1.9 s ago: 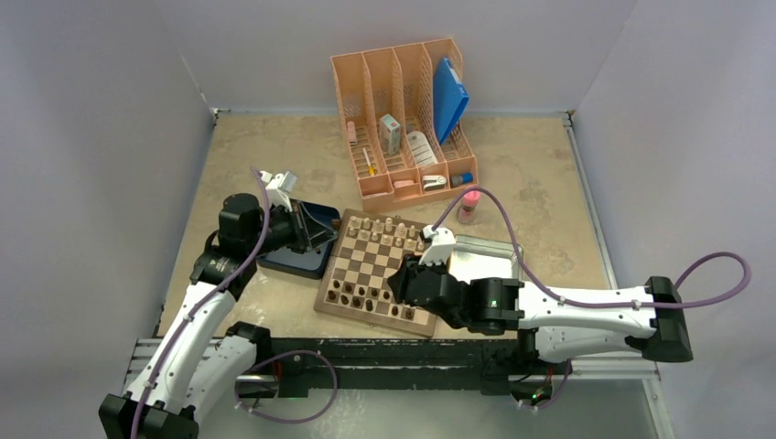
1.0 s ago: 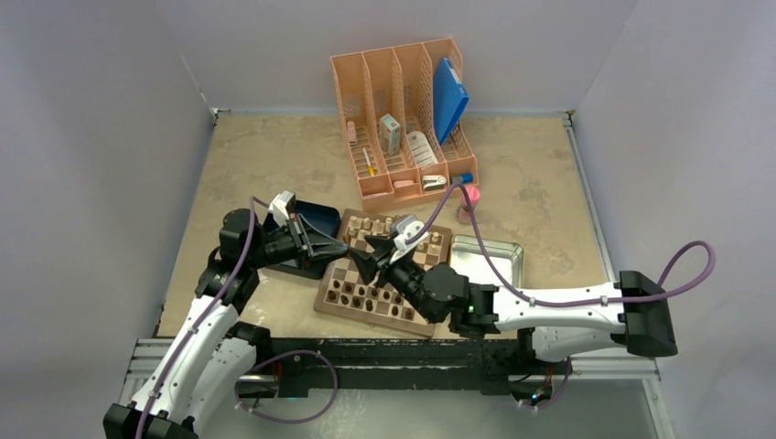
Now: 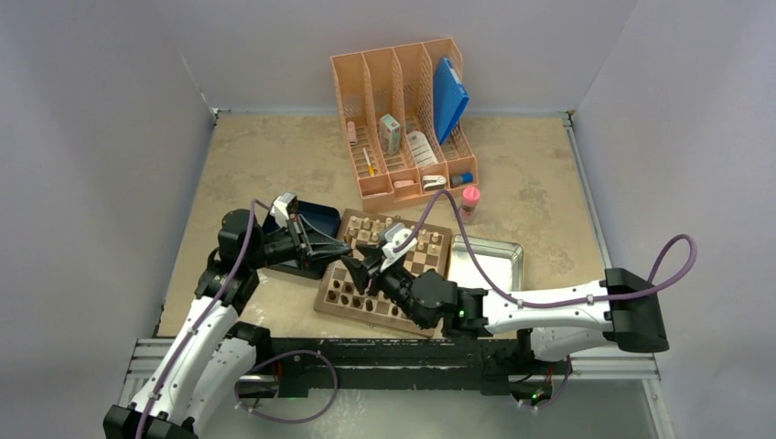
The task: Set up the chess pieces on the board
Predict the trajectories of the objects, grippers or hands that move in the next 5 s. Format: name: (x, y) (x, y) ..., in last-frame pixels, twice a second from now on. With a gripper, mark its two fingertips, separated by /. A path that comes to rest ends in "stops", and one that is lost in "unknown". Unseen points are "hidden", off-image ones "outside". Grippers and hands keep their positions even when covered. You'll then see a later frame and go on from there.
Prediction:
robot's left gripper: (349, 248)/(349, 247) (350, 249)/(350, 247) (349, 247)/(349, 246) (348, 254)/(350, 238) (333, 233)/(345, 237) (323, 230)/(339, 240) (314, 231)/(333, 240) (309, 231)/(331, 239) stops
robot's right gripper: (341, 255)/(355, 245) (341, 256)/(352, 247) (349, 249)/(350, 249) (359, 249)/(360, 248) (392, 276)/(393, 276) (425, 296)/(426, 296) (431, 299)/(431, 299) (425, 304)/(426, 304) (425, 310)/(426, 310) stops

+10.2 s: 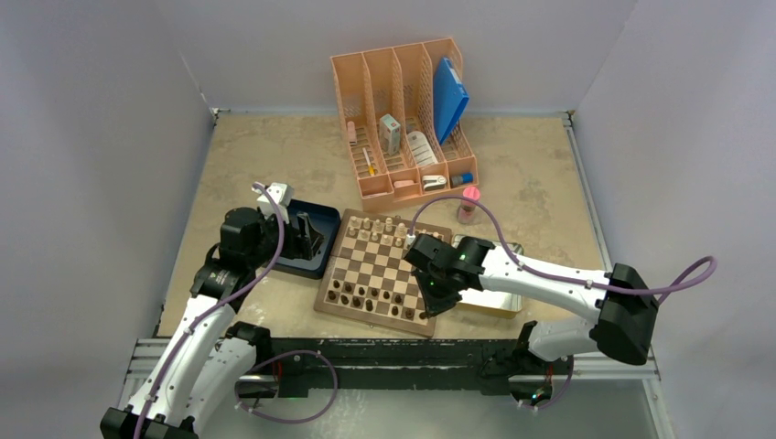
robot's left gripper: (301, 230)/(325, 236) (301, 230)/(325, 236) (299, 230)/(323, 234) (299, 229)/(312, 226) (302, 248)/(313, 239) (306, 250)/(316, 241) (311, 246)/(316, 241) (306, 244)/(309, 241) (301, 230)/(303, 226) (315, 233)/(317, 228) (324, 238)/(326, 233)
robot's right gripper: (429, 314)/(431, 314) (423, 316)/(429, 314) (412, 300)/(423, 297) (389, 256)/(400, 253) (386, 251)/(396, 247) (384, 251)/(393, 247) (382, 253)/(390, 249) (376, 251)/(383, 247) (358, 241)/(366, 237) (335, 242)/(343, 232) (331, 250)/(337, 238)

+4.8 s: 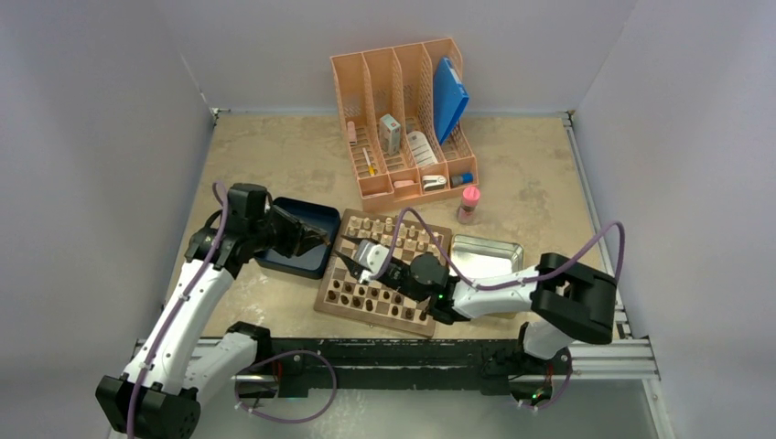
dark chess pawn: (329, 241) (332, 245) (333, 246) (333, 246) (344, 245) hidden hidden hidden hidden hidden hidden
robot's left gripper: (323, 238)/(325, 233) (326, 239)/(328, 234) (328, 242)/(330, 237) (329, 242)/(330, 237) (313, 243)/(325, 221) (279, 222)/(307, 213) (294, 219)/(321, 220) (291, 220)/(319, 222) (286, 220)/(315, 221) stops
robot's right gripper: (333, 249)/(339, 237) (331, 247)/(337, 236) (327, 252)/(332, 242) (329, 248)/(330, 247) (341, 243)/(341, 243) (375, 264)/(375, 264) (407, 276)/(408, 276) (417, 289)/(417, 289) (416, 291)/(416, 291) (414, 295)/(414, 295) (413, 297)/(414, 297)

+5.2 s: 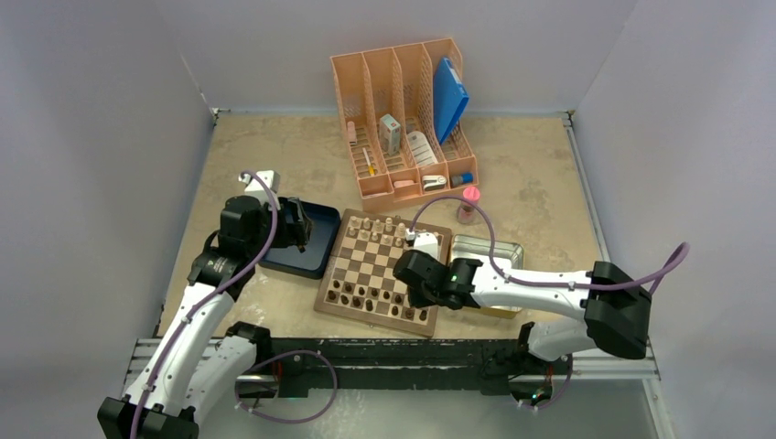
robot's left gripper: (282, 223)/(312, 223) (281, 223)/(311, 223) (281, 223)/(310, 223) (280, 223)/(310, 222) (280, 223)/(310, 222) (280, 223)/(310, 222) (277, 223)/(306, 220) (261, 247)/(274, 237) (270, 237)/(275, 231) (268, 243)/(273, 236) (267, 242)/(271, 234)
robot's right gripper: (412, 297)/(413, 296) (411, 296)/(411, 296) (411, 296)/(412, 296) (411, 298)/(412, 298) (409, 298)/(413, 297) (409, 298)/(414, 296) (399, 289)/(407, 288) (384, 259)/(391, 257) stops

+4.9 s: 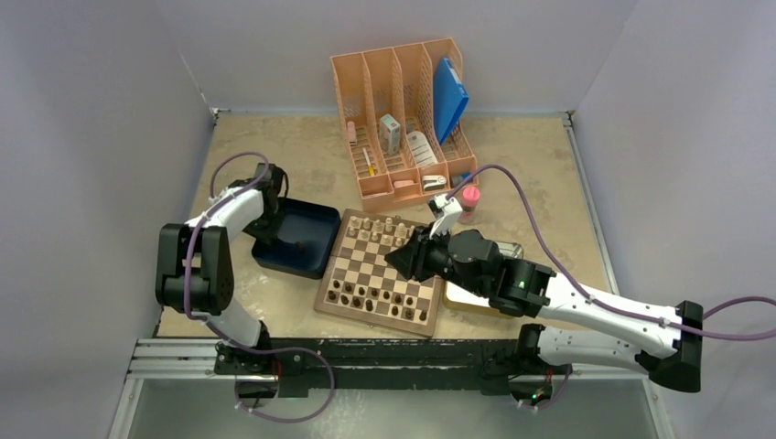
dark chess pawn: hidden hidden hidden (308, 210) (323, 220) (338, 235) (348, 245) (355, 252) stops
robot's left gripper: (266, 242)/(271, 233) (271, 243)/(274, 236) (276, 231)/(278, 226) (296, 220)/(299, 218) (326, 225)/(328, 226) (335, 243)/(337, 244) (346, 254)/(346, 254) (352, 257)/(353, 257) (353, 258)/(354, 259) stops
robot's right gripper: (386, 255)/(392, 253) (385, 257)/(391, 254) (387, 261)/(393, 259) (381, 264)/(388, 262) (366, 250)/(375, 245) (362, 246)/(368, 236) (369, 246)/(376, 230) (374, 248)/(383, 231) (369, 255)/(374, 237) (361, 256)/(361, 238) (357, 265)/(353, 248)

